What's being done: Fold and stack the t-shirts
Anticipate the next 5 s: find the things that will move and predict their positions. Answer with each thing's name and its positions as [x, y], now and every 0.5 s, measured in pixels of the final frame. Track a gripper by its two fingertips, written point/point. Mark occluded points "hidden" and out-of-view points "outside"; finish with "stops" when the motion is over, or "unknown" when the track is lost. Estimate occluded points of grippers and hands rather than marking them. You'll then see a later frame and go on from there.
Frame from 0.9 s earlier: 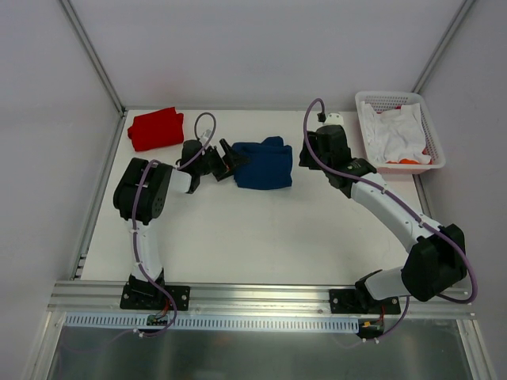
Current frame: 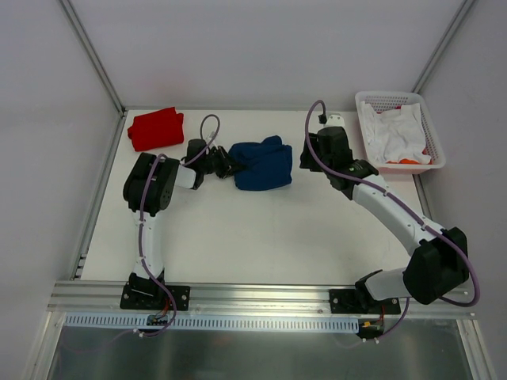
folded blue t-shirt: [261, 165] [254, 147] [225, 116] [181, 110] [164, 113] [161, 121] [159, 125] stops
robot's left gripper: [246, 167]/[246, 167] [244, 133]/[245, 133] [220, 101]/[221, 101] [180, 98]/[180, 98] [153, 102]/[154, 102] [148, 129]/[148, 128] [134, 134]/[144, 125] [124, 128]/[140, 112] [136, 92]/[152, 78] [168, 123]/[177, 108] [166, 122]/[175, 107]
robot's right gripper: [302, 157]/[315, 158] [305, 158]/[318, 159] [308, 161]/[321, 162] [307, 162]/[320, 163] [305, 162]/[318, 163] [307, 163]/[320, 164] [308, 165]/[321, 166] [308, 166]/[321, 167] [307, 168]/[319, 169] [305, 171]/[317, 172] [303, 170]/[318, 171]

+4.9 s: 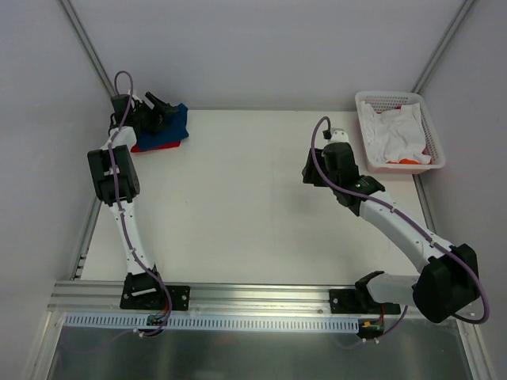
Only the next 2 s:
robot's left gripper: [168, 124]/[176, 109] [172, 104]/[185, 91] [209, 136]/[227, 131] [207, 154]/[227, 152] [206, 159]/[226, 157]
robot's right gripper: [304, 171]/[317, 172] [300, 167]/[324, 169] [307, 171]/[333, 173] [314, 177]/[341, 180] [314, 179]/[341, 182]

